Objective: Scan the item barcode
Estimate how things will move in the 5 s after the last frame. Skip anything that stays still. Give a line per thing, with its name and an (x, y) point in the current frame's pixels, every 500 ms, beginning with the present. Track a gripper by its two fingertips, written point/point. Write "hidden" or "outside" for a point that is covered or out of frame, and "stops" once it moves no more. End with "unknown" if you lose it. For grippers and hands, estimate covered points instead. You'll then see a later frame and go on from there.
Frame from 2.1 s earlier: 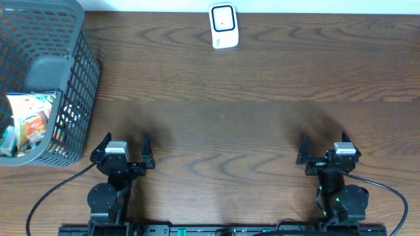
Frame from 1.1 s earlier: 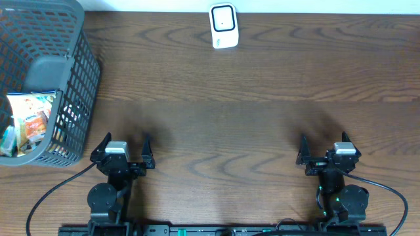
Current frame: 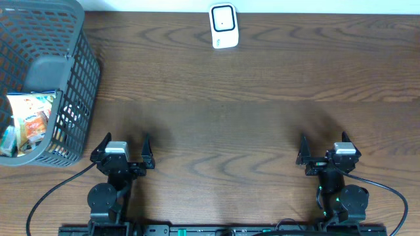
robot's left gripper: (112, 134)/(146, 135) (124, 133)/(156, 136) (115, 121)/(143, 139) (63, 37)/(108, 35) outside outside/(6, 72) outside/(32, 101) (24, 124)/(53, 111) (40, 116)/(43, 114) (7, 101)/(39, 86) (21, 113)/(52, 101)

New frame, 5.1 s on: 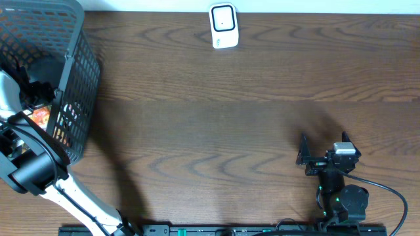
colorful snack bag: (33, 119) (30, 103) (26, 86) (20, 97) (15, 108) (24, 115) (35, 118) (37, 119) (37, 119) (37, 119) (27, 106)
robot's left gripper: (22, 113)/(52, 102) (42, 108)/(45, 107) (10, 66)/(13, 64) outside outside outside outside/(1, 86) (6, 122)/(40, 106) (7, 130)/(39, 113) (43, 129)/(47, 127) (26, 111)/(27, 110)

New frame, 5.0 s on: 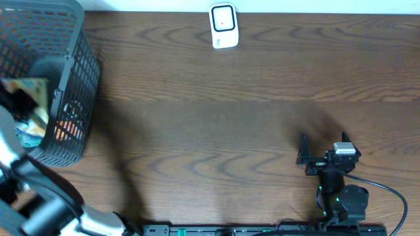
colorful snack bag: (27, 106) (37, 101) (39, 100) (39, 100) (38, 100) (37, 100) (12, 50) (107, 35) (187, 59) (230, 83) (232, 90)
robot's left gripper: (26, 111)/(27, 110) outside outside/(21, 70) (23, 104)/(53, 95) (38, 106)/(58, 102) (34, 98)/(37, 97) outside (106, 5)/(108, 3) (206, 51)/(209, 50) (221, 73)/(236, 69) (115, 9)/outside

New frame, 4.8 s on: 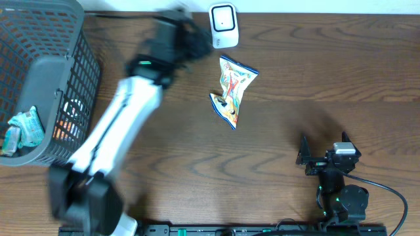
small orange packet: (65, 130) (65, 130) (65, 130) (65, 130) hidden hidden (3, 55) (66, 36) (168, 68) (205, 64) (205, 64)
robot's left gripper: (190, 40)/(208, 34) outside/(18, 22) (24, 119)/(43, 94) (49, 138)/(64, 111) (64, 139)/(71, 126) (65, 123)/(66, 120) outside (118, 26)/(121, 25) (196, 66)/(202, 66) (194, 76)/(213, 78) (169, 41)/(192, 42)

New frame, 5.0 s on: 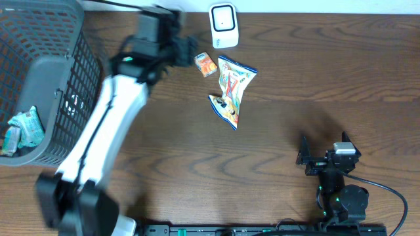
light teal soft pouch: (28, 128) hidden hidden (28, 128) hidden hidden hidden hidden (139, 26) (159, 46) (185, 70)
robot's left gripper: (169, 41)/(192, 42) (16, 53)/(46, 36) (4, 111)/(29, 92) (23, 134)/(51, 121) (26, 136)/(53, 125) (34, 133)/(43, 130) (41, 125)/(43, 124) outside/(1, 51) (125, 37)/(128, 36) (190, 73)/(192, 73) (189, 83)/(205, 86)

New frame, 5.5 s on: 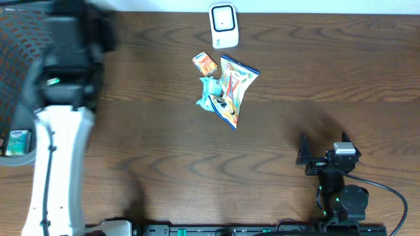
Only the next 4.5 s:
green tissue pack: (18, 142) hidden hidden hidden hidden hidden (1, 64) (117, 26) (194, 89) (190, 96)
robot's left gripper: (67, 26)/(95, 19) outside/(14, 73) (9, 125)/(35, 123) (11, 135)/(36, 133) (15, 144)/(36, 141) (21, 143)/(23, 142) outside (119, 28)/(121, 28) (181, 64)/(189, 64) (162, 64)/(181, 64)

